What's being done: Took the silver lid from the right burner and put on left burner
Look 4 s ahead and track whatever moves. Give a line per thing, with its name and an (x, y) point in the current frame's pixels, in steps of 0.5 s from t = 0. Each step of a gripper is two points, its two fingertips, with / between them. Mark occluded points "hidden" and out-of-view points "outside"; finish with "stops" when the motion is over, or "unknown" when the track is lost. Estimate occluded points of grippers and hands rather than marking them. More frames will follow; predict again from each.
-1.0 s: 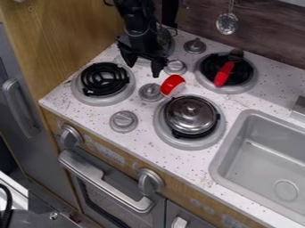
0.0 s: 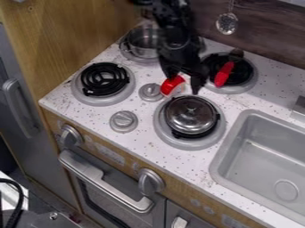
silver lid: (191, 115) (191, 115) (191, 115) (190, 114) (183, 101) (160, 76) (127, 71) (117, 72) (107, 73)
black robot gripper: (171, 80)/(195, 94) (177, 88)/(199, 104) (175, 103)/(197, 119) (181, 108)/(193, 118) (178, 100)/(185, 105) (155, 76)/(162, 79) (122, 67)/(132, 71) (110, 62)/(128, 67) (99, 57)/(125, 62)

